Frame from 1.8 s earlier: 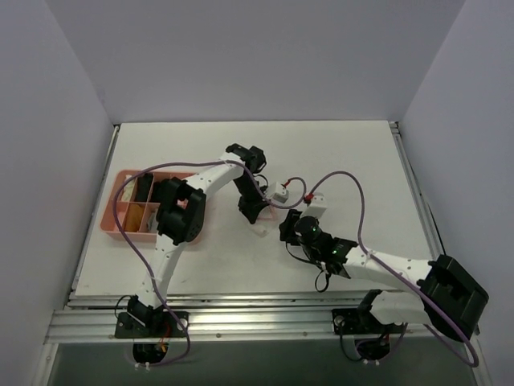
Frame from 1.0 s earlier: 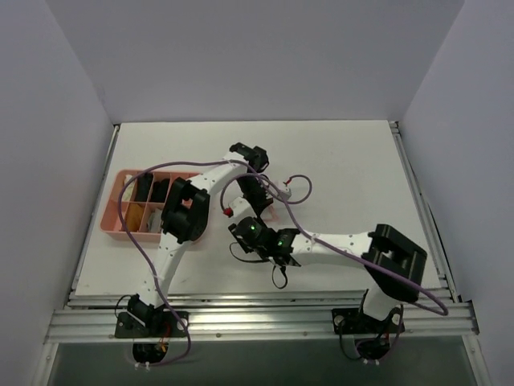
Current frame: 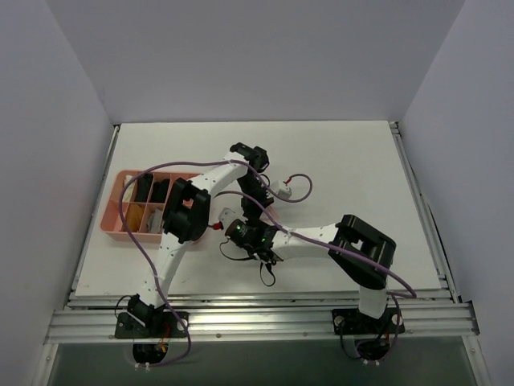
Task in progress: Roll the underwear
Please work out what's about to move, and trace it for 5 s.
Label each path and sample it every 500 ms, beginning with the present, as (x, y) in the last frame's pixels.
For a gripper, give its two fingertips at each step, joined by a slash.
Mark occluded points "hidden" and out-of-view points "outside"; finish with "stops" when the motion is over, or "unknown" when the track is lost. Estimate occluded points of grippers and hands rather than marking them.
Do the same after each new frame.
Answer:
pale pink underwear: (263, 220) hidden (238, 207) (235, 205) (233, 201) (234, 199) (237, 196) (242, 195) (251, 198) (260, 201) (261, 204)
robot's left gripper: (256, 225)/(256, 225) (254, 222)/(254, 223) (241, 202)/(242, 205) (236, 197)/(238, 200) (233, 188)/(236, 191) (234, 180)/(238, 182) (217, 149)/(223, 151) (213, 154)/(218, 156) (235, 152)/(237, 156) (256, 183)/(256, 188) (258, 194)/(256, 203)
robot's right gripper: (257, 234)/(261, 227) (258, 230)/(259, 228) (244, 217)/(245, 215) (236, 214)/(237, 213) (234, 211)/(235, 209) (235, 206)/(236, 205) (239, 206)/(240, 205) (245, 205)/(246, 204) (257, 208)/(258, 207) (261, 212)/(263, 212) (262, 214)/(263, 214)

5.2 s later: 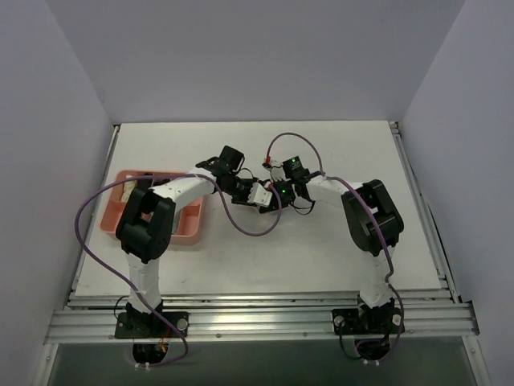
pale pink underwear: (262, 205) (262, 206) (262, 208) (266, 211) (274, 215) (282, 220) (289, 224) (291, 226) (298, 229) (300, 231) (295, 232)
robot's left gripper: (259, 196)/(256, 205) (260, 197)/(256, 207) (257, 203)/(253, 213) (258, 211)/(256, 214) (264, 217)/(262, 219) (268, 220)/(267, 222) (274, 224)/(273, 226) (276, 227)/(275, 229) (282, 230)/(281, 232) stops
robot's right gripper: (261, 216)/(262, 215) (260, 220)/(261, 219) (260, 220)/(261, 220) (262, 221)/(263, 221) (269, 225)/(271, 225) (276, 227)/(282, 228) (283, 231)/(291, 233) (282, 228)/(289, 232) (300, 226)/(308, 233) (307, 226)/(316, 232) (302, 222)/(311, 225)

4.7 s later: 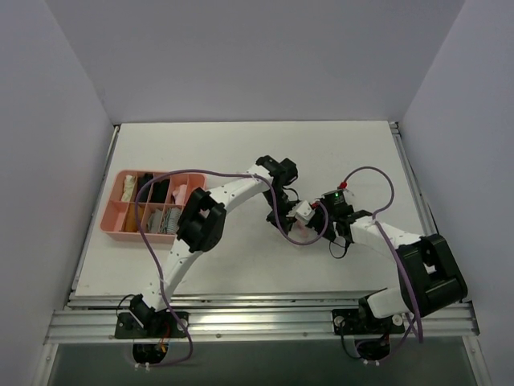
pale pink underwear: (300, 232) (291, 233) (280, 230) (272, 227) (268, 225) (266, 225) (263, 226) (258, 231) stops
robot's left gripper: (287, 233)/(285, 235) (282, 232)/(280, 234) (274, 228)/(273, 230) (267, 226)/(267, 228) (263, 225)/(263, 226) (263, 224)/(263, 226) (261, 225)/(260, 227) (254, 232)/(253, 234) stops
robot's right gripper: (306, 226)/(315, 232) (299, 218)/(309, 221) (285, 204)/(294, 208) (293, 197)/(303, 200) (292, 195)/(303, 197) (276, 199)/(287, 199) (281, 192)/(291, 195) (287, 182)/(297, 187) (288, 179)/(299, 184) (293, 175)/(304, 180) (294, 173)/(305, 179)

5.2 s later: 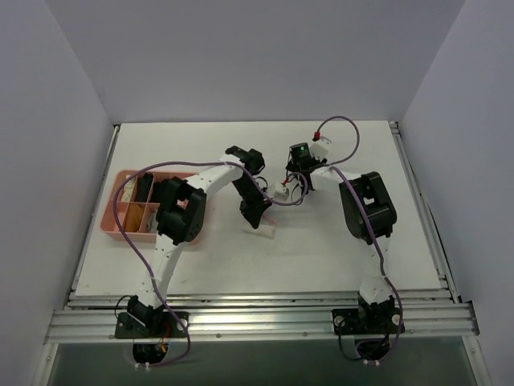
robot's right gripper: (294, 171)/(304, 178) (292, 169)/(302, 176) (293, 168)/(302, 176) (300, 178)/(310, 184) (301, 179)/(310, 184) (299, 181)/(309, 186) (290, 180)/(301, 185) (249, 182)/(257, 186) (243, 186)/(249, 191) (271, 180)/(276, 187) (296, 197)/(307, 202)

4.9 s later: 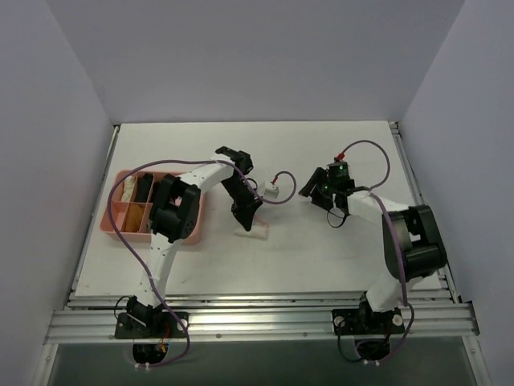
pale pink underwear: (253, 229) (252, 228) (252, 228) hidden hidden hidden hidden hidden hidden hidden (247, 209)
robot's left gripper: (250, 228)/(250, 230) (249, 228)/(249, 229) (249, 228)/(249, 229) (249, 227)/(249, 229) (249, 227)/(249, 229) (249, 225)/(249, 227) (246, 217)/(246, 218) (241, 210)/(242, 211) (240, 206)/(240, 208) (230, 196)/(230, 197) (204, 145)/(205, 146)
robot's right gripper: (299, 194)/(309, 200) (302, 213)/(313, 216) (238, 247)/(248, 238) (248, 225)/(254, 214) (254, 240)/(256, 229) (252, 231)/(252, 227) (251, 223)/(251, 222) (246, 219)/(246, 217) (247, 218)/(248, 217) (251, 217)/(251, 216) (251, 216)/(252, 215)

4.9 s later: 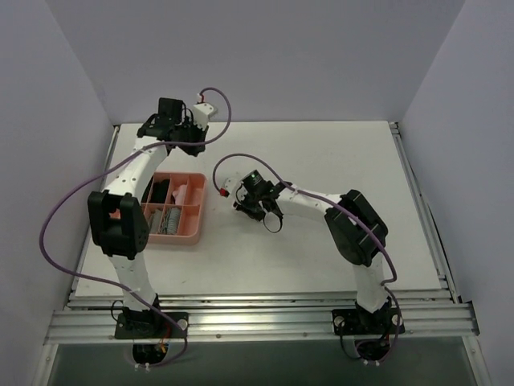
pale pink underwear: (247, 209) (247, 207) (249, 206) (248, 208) (247, 210) (247, 212) (246, 213) (244, 213) (245, 214) (251, 218) (258, 223)
robot's left gripper: (204, 149)/(205, 149) (216, 128)/(218, 131) (243, 172)/(245, 177) (241, 190)/(243, 191) (245, 197)/(247, 198) (249, 202)/(250, 203) (246, 201)/(248, 202) (238, 196)/(239, 196) (241, 197)/(241, 198) (250, 203)/(251, 203) (261, 204)/(262, 205)
robot's right gripper: (251, 217)/(252, 215) (251, 212)/(252, 212) (250, 214)/(251, 213) (248, 217)/(249, 216) (246, 218)/(247, 218) (248, 217)/(248, 217) (246, 216)/(247, 216) (242, 217)/(243, 217) (242, 216)/(243, 216) (247, 220)/(248, 220) (256, 224)/(257, 224)

